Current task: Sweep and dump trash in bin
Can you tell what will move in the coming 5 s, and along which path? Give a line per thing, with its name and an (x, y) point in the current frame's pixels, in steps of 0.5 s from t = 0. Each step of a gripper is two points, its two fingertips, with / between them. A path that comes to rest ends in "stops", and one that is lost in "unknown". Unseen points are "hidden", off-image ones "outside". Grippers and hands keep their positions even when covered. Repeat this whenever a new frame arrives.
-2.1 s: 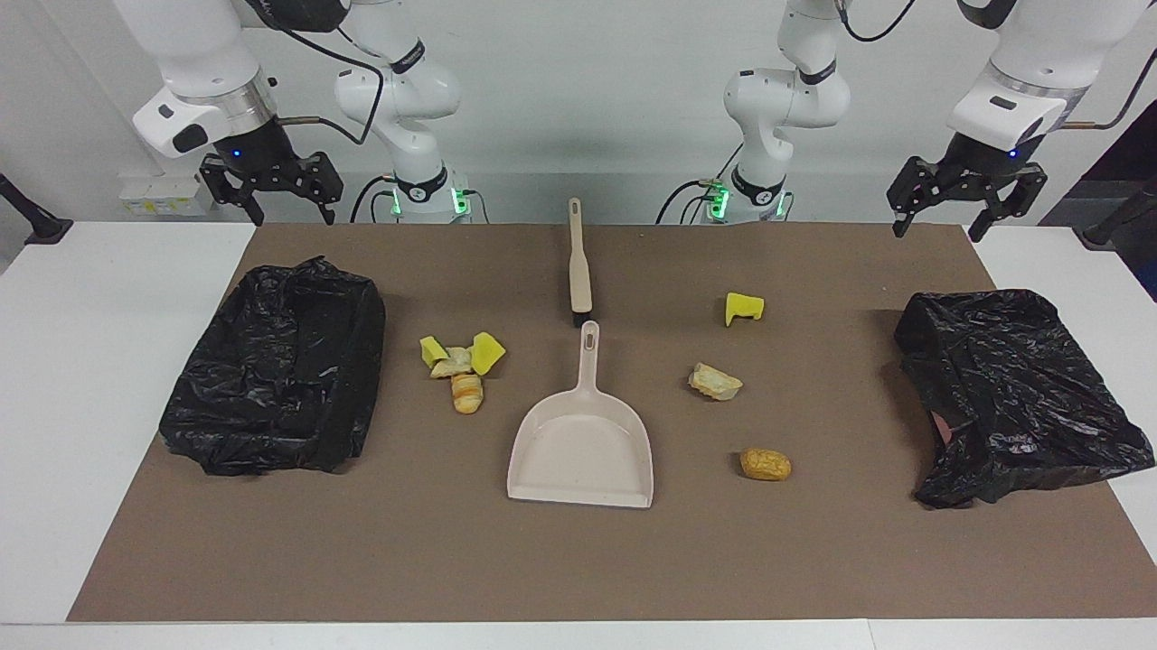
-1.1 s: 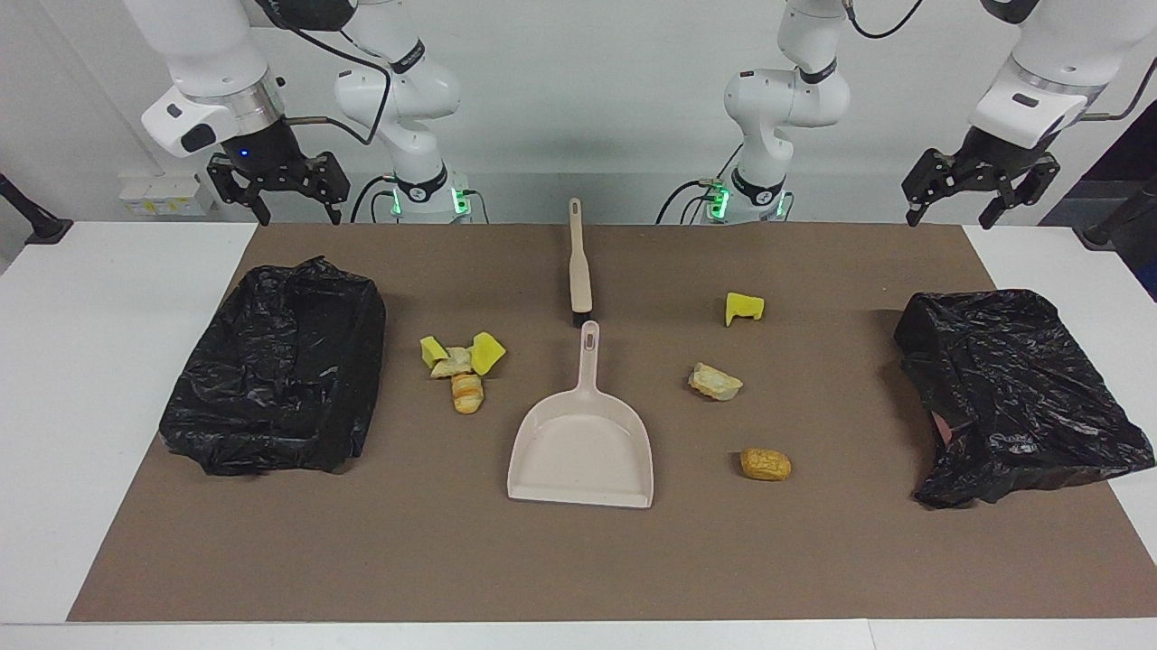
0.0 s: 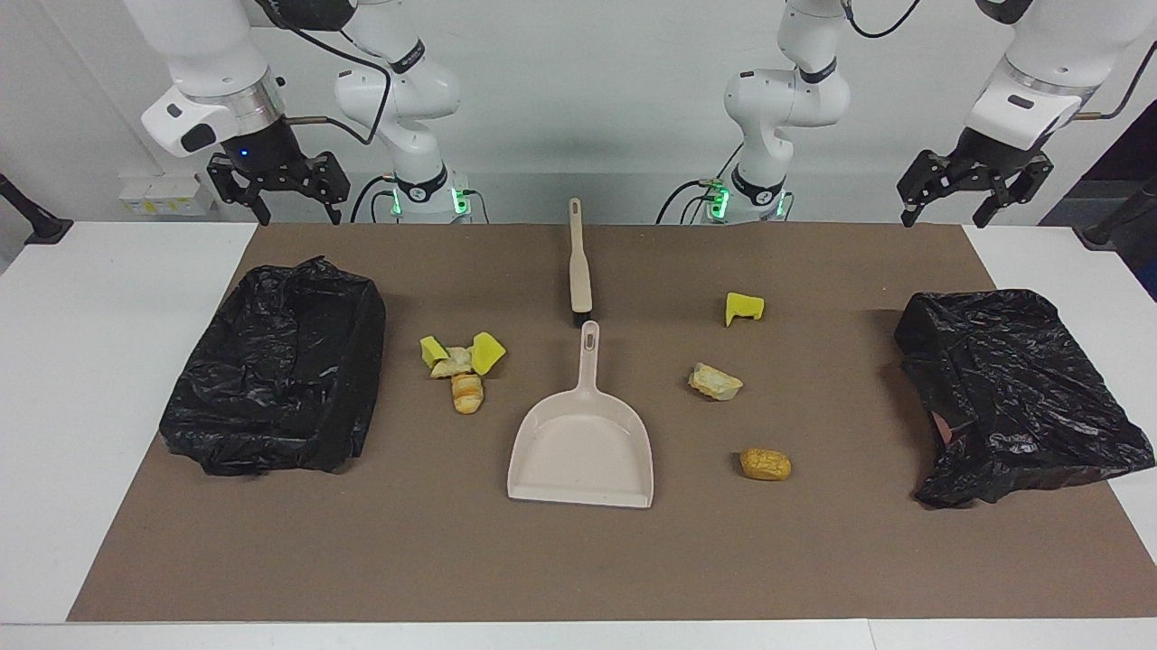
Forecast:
beige hand brush: (578, 269) (578, 269) (578, 269) (578, 269) (578, 269) (578, 269) (584, 270) (599, 273) (678, 284) (741, 276) (748, 274)
robot's left gripper: (911, 222)/(978, 222) (861, 219)/(927, 223) (691, 235)/(746, 239) (606, 229)/(654, 231) (564, 228)/(606, 230) (555, 232)/(595, 233) (561, 238)/(592, 238) (579, 240)/(591, 239) (655, 249)/(667, 245) (712, 244)/(722, 237) (712, 244)/(718, 235)
robot's right gripper: (269, 221)/(334, 221) (269, 221)/(334, 221) (269, 221)/(334, 221) (269, 221)/(334, 221) (269, 222)/(334, 221) (270, 222)/(335, 221) (267, 222)/(332, 221) (267, 222)/(332, 221) (277, 226)/(342, 225) (392, 280)/(452, 279) (521, 330)/(574, 333)

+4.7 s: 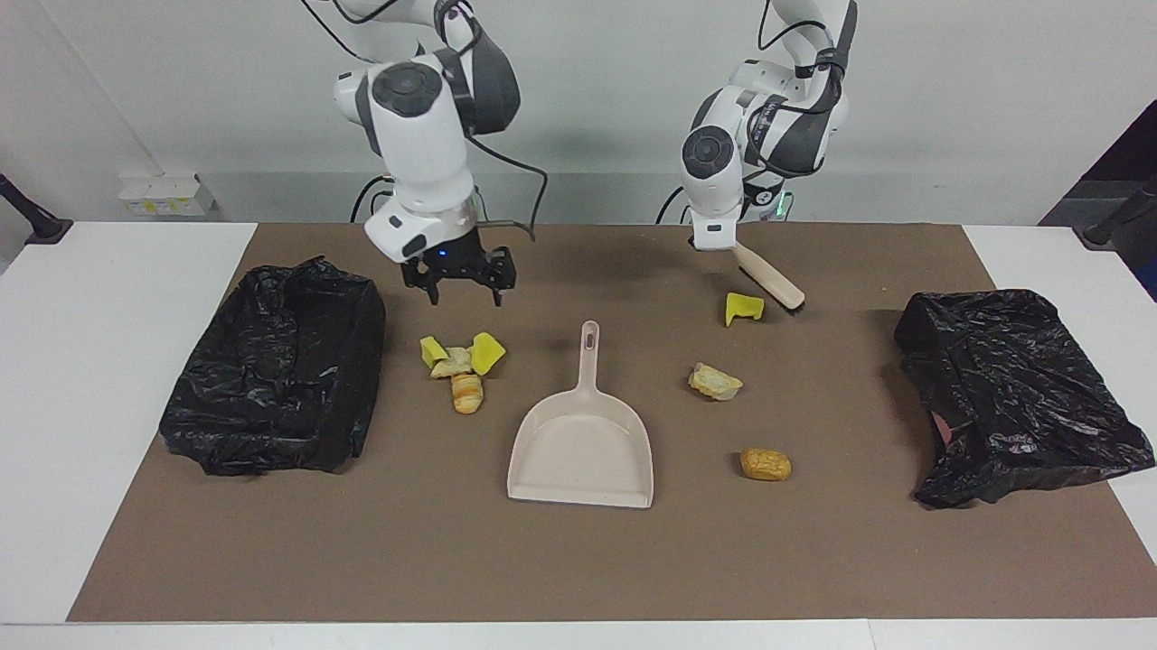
beige hand brush: (754, 271) (746, 275) (742, 289) (748, 326) (763, 331) (781, 331) (786, 340) (795, 347) (803, 350) (804, 357) (771, 359)
beige dustpan: (580, 435) (580, 435) (580, 435) (578, 436) (576, 429) (579, 414) (580, 401) (584, 387) (594, 373) (620, 361) (632, 358)
yellow sponge piece: (745, 307) (745, 307) (746, 320) (746, 361) (743, 368) (747, 368) (747, 368) (747, 368) (747, 368) (747, 368) (726, 362)
robot's left gripper: (717, 243)/(726, 235) (702, 253)/(708, 244) (702, 279)/(706, 269) (705, 313)/(710, 304) (731, 301)/(741, 294) (758, 295)/(769, 290) (760, 307)/(772, 304) (767, 311)/(778, 307) (770, 315)/(781, 310) (775, 316)/(786, 312) (756, 324)/(769, 322)
robot's right gripper: (440, 302)/(498, 303) (544, 339)/(595, 341) (562, 355)/(612, 358) (572, 362)/(597, 363) (565, 364)/(582, 365) (525, 331)/(541, 324) (525, 331)/(541, 324) (523, 330)/(538, 322) (522, 328)/(533, 316) (549, 334)/(555, 321) (564, 335)/(569, 322)

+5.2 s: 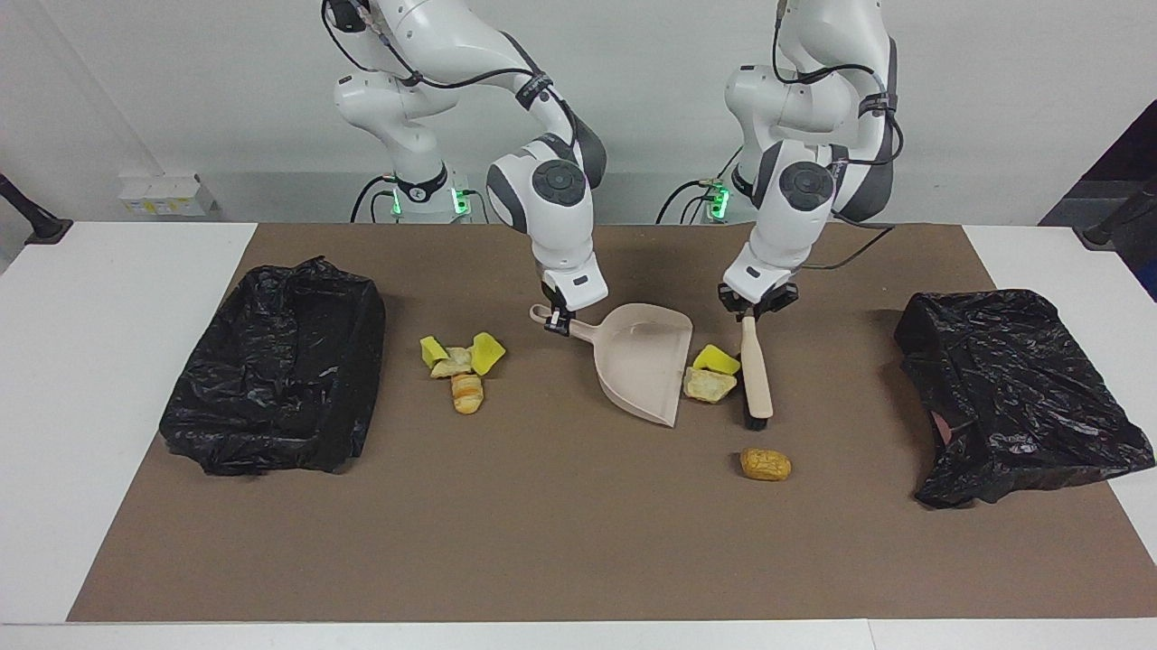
beige hand brush: (754, 359) (692, 337) (722, 345) (806, 396) (843, 456) (802, 442) (750, 396) (719, 363) (737, 356) (739, 320) (673, 289)
beige dustpan: (633, 358) (633, 358) (635, 362) (636, 365) (643, 371) (644, 374) (642, 374) (642, 374) (631, 374) (557, 373) (450, 371)
yellow sponge piece: (716, 359) (647, 346) (629, 344) (631, 347) (639, 355) (638, 357) (637, 358) (634, 359) (623, 359) (550, 355) (447, 350)
pale bread chunk: (709, 385) (648, 376) (630, 377) (633, 379) (639, 386) (638, 388) (637, 388) (627, 386) (616, 387) (539, 388) (429, 385)
brown bread roll: (765, 464) (765, 464) (765, 464) (765, 464) (765, 464) (752, 453) (710, 408) (668, 358) (656, 359) (587, 358) (487, 351)
robot's left gripper: (740, 319)/(752, 319) (679, 292)/(692, 295) (720, 297)/(733, 300) (808, 345)/(823, 350) (857, 409)/(873, 415) (825, 402)/(838, 410) (785, 361)/(795, 370) (737, 320)/(748, 328) (752, 310)/(765, 314) (727, 269)/(741, 270) (652, 250)/(664, 249)
robot's right gripper: (564, 335)/(569, 322) (564, 335)/(569, 322) (563, 334)/(570, 322) (568, 332)/(575, 320) (575, 341)/(582, 329) (575, 341)/(582, 329) (574, 339)/(581, 328) (572, 338)/(581, 327) (566, 338)/(574, 327) (483, 326)/(495, 314) (370, 315)/(384, 303)

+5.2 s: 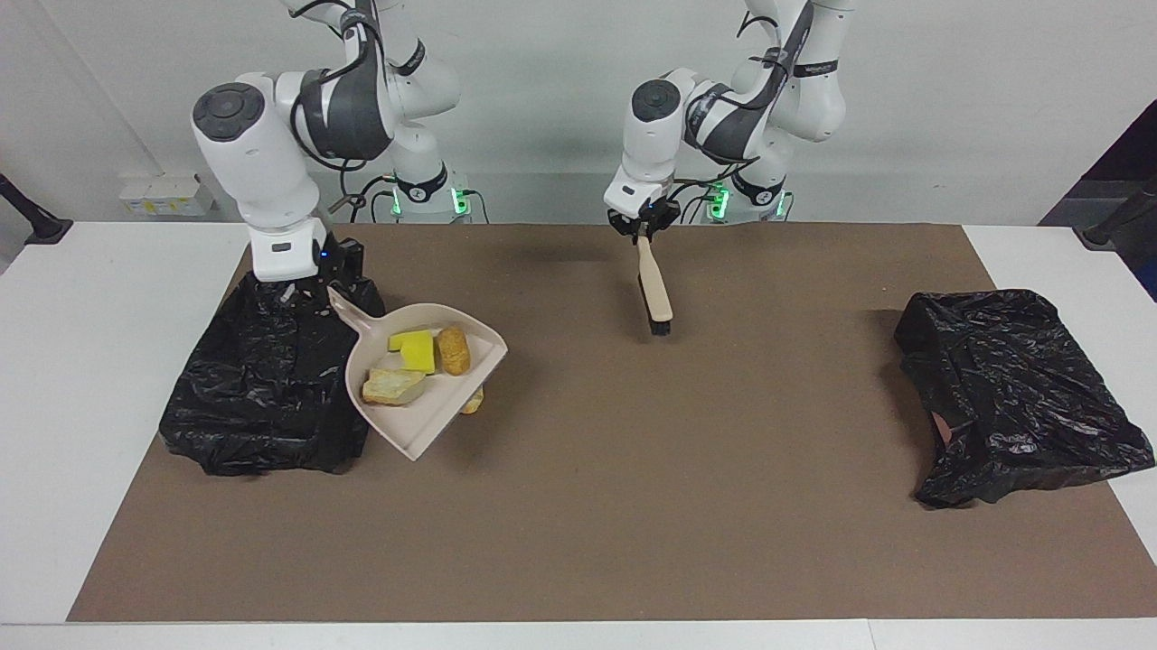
beige hand brush: (651, 278) (615, 257) stops
beige dustpan: (414, 370) (329, 349) (267, 321) (240, 310) (230, 304) (216, 280) (269, 258) (384, 304) (480, 347) (563, 390) (612, 420)
yellow sponge piece: (412, 348) (329, 331) (264, 303) (251, 296) (280, 307) (301, 308) (275, 320) stops
pale bread chunk: (392, 385) (312, 367) (250, 339) (251, 335) (300, 350) (305, 342) (298, 348) stops
brown bread roll: (454, 348) (370, 324) (305, 296) (296, 293) (327, 304) (344, 302) (344, 302) hidden (344, 302) stops
robot's left gripper: (633, 242)/(644, 240) (603, 225)/(614, 225) (602, 232)/(613, 231) (595, 240)/(629, 238) (641, 270)/(688, 272) (732, 266)/(788, 272) (866, 231)/(936, 233) (896, 229)/(967, 231) (892, 215)/(961, 219) stops
robot's right gripper: (334, 317)/(348, 304) (245, 309)/(258, 295) (168, 283)/(181, 269) (142, 278)/(151, 262) (137, 282)/(142, 265) (121, 245)/(126, 227) (173, 199)/(186, 186) (310, 224)/(329, 216) (447, 261)/(466, 259) (547, 326)/(565, 325) (609, 345)/(626, 345)

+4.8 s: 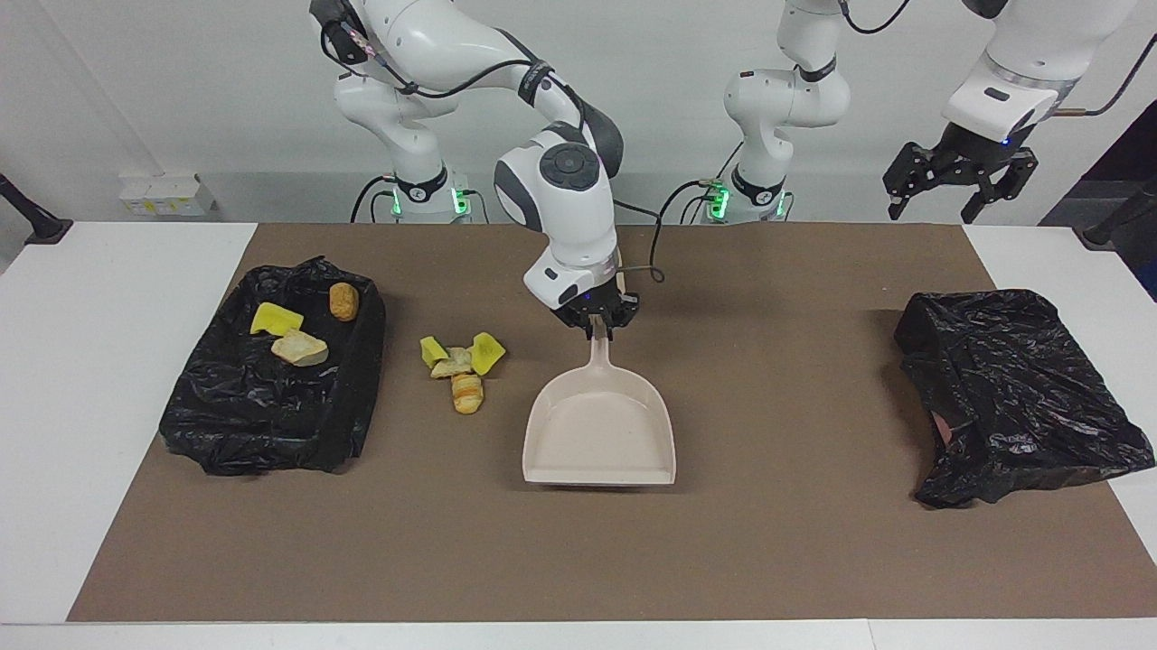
beige hand brush: (613, 260) (613, 260) (613, 260) (613, 260) (613, 260) (613, 260) (613, 259) (611, 256) (571, 251) (494, 279) (407, 330)
beige dustpan: (598, 413) (625, 428) stops
robot's left gripper: (898, 215)/(965, 218) (891, 215)/(959, 218) (892, 215)/(960, 218) (889, 214)/(957, 218) (845, 224)/(912, 231) (720, 292)/(780, 299) (634, 341)/(688, 347) (605, 351)/(656, 356) (606, 351)/(654, 357) (613, 355)/(646, 358) (624, 355)/(641, 358)
robot's right gripper: (591, 338)/(608, 338) (616, 358)/(633, 358) (606, 347)/(654, 343) (599, 250)/(649, 247) (586, 214)/(630, 210) (588, 223)/(629, 217) (590, 223)/(620, 219) (600, 219)/(611, 218) (555, 206)/(568, 205) (488, 229)/(502, 230) (398, 280)/(413, 280)

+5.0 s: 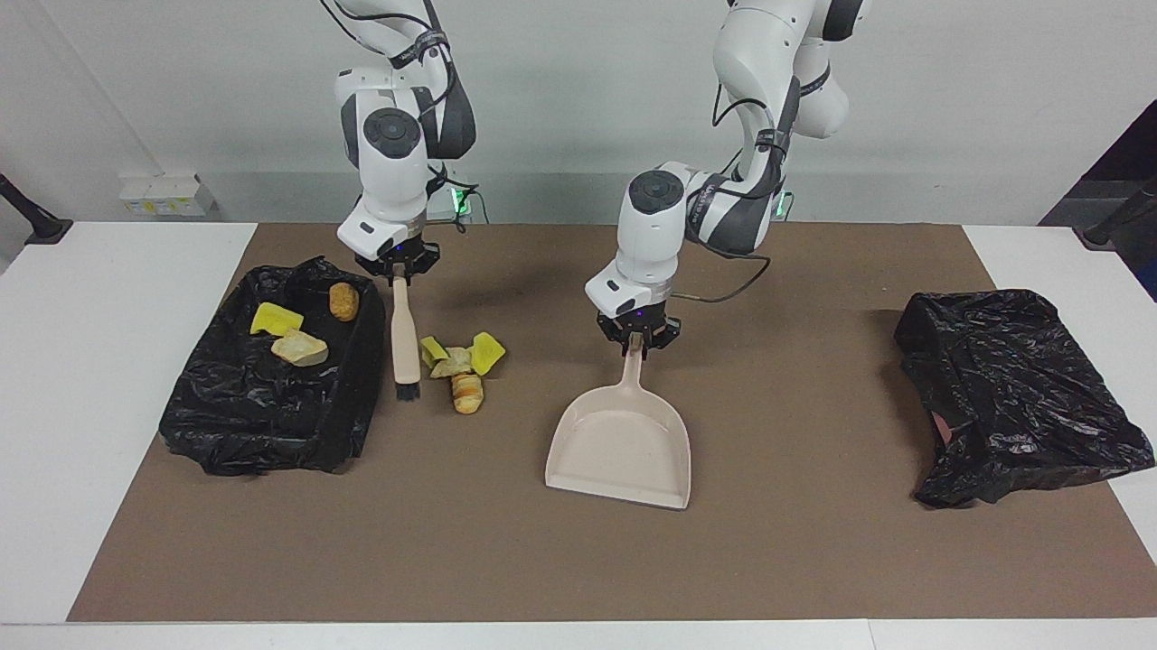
beige hand brush: (403, 332) (407, 341) (438, 338) (479, 331) (541, 321) (577, 316) (552, 282) (561, 251) (597, 268) stops
beige dustpan: (620, 433) (645, 393) (644, 369) (639, 363) (630, 350) (639, 350) (652, 352) (690, 356) (789, 342) (904, 334) (1028, 336)
small yellow-green sponge piece: (432, 350) (432, 350) (453, 342) (494, 333) (558, 323) (606, 326) (623, 320) (663, 323) (751, 307) (859, 302) (971, 305)
large yellow-green sponge piece: (486, 352) (486, 352) (504, 350) (544, 342) (619, 336) (650, 340) (665, 343) (708, 348) (806, 331) (922, 320) (1046, 318)
pale bread chunk: (454, 361) (454, 361) (471, 358) (512, 349) (580, 340) (621, 348) (632, 345) (672, 348) (767, 334) (884, 327) (1005, 329)
small striped croissant: (466, 392) (466, 392) (468, 392) (508, 386) (567, 379) (626, 381) (640, 383) (681, 388) (785, 376) (918, 369) (1050, 368)
robot's left gripper: (625, 355)/(642, 357) (690, 316)/(704, 325) (711, 316)/(720, 329) (708, 322)/(714, 335) (698, 320)/(702, 332) (707, 323)/(711, 335) (724, 329)/(727, 342) (770, 332)/(774, 346) (870, 310)/(878, 323) (983, 290)/(997, 302) (1121, 278)/(1140, 289)
robot's right gripper: (396, 282)/(410, 281) (391, 295)/(405, 294) (426, 290)/(439, 288) (465, 284)/(478, 282) (531, 277)/(542, 274) (569, 268)/(582, 265) (534, 229)/(547, 227) (549, 202)/(562, 201) (592, 224)/(604, 223) (600, 231)/(612, 230) (588, 233)/(626, 230)

